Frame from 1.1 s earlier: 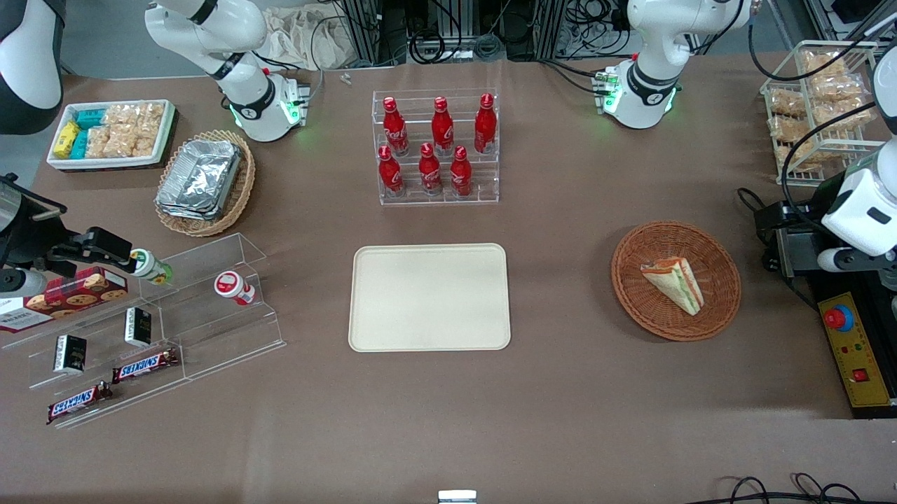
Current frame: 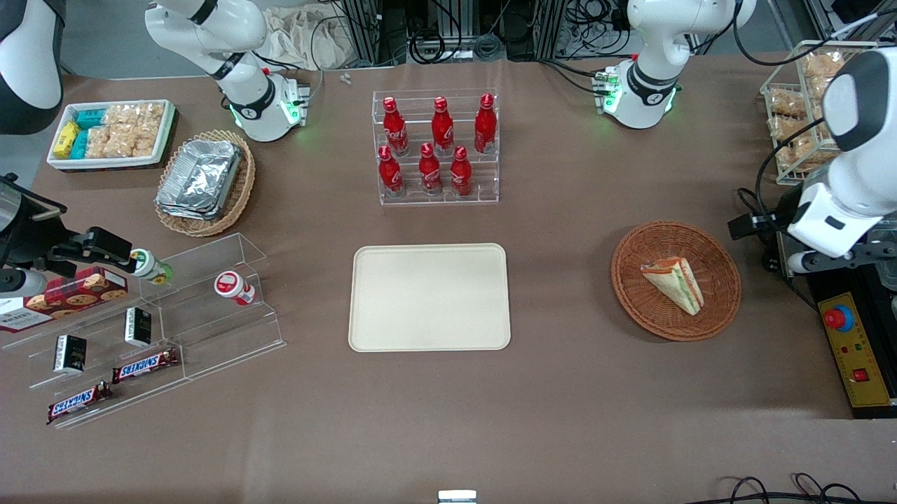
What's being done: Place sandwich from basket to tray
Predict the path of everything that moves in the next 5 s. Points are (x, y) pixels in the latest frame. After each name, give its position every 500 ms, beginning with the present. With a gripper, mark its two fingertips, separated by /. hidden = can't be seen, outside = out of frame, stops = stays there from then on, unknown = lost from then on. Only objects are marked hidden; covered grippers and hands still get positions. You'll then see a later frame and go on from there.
wrapped triangular sandwich: (676, 283) (676, 283) (676, 283) (681, 279) (688, 273) (685, 267) (648, 261) (610, 254) (558, 259) (507, 277) (487, 290)
gripper: (735, 235)/(784, 227) (700, 256)/(737, 239) (677, 281)/(702, 255) (670, 288)/(690, 260) (674, 285)/(682, 272) (705, 258)/(710, 251) (723, 238)/(729, 233) (630, 228)/(637, 226) (549, 230)/(555, 229) (499, 263)/(505, 263) (483, 278)/(489, 278)

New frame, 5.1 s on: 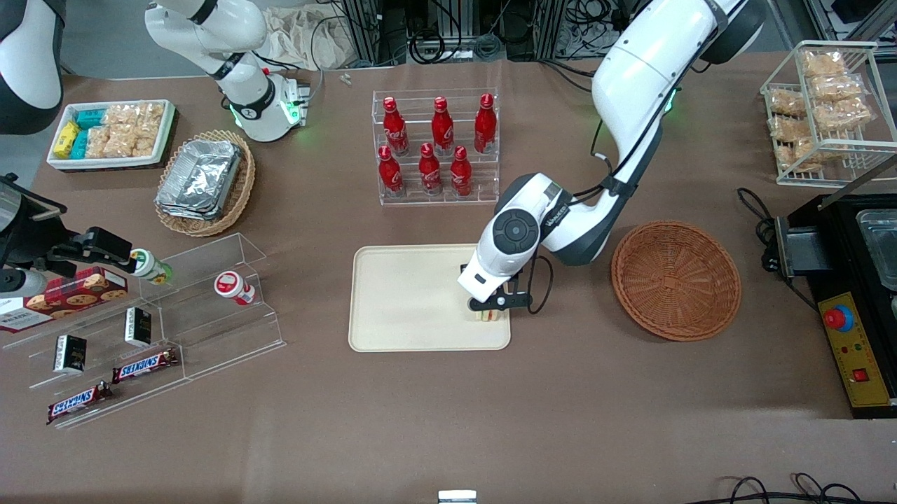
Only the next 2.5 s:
gripper: (483, 279)/(488, 279) (476, 284)/(496, 282) (519, 262)/(563, 251) (623, 248)/(674, 241) (712, 240)/(769, 236) (716, 241)/(772, 236)

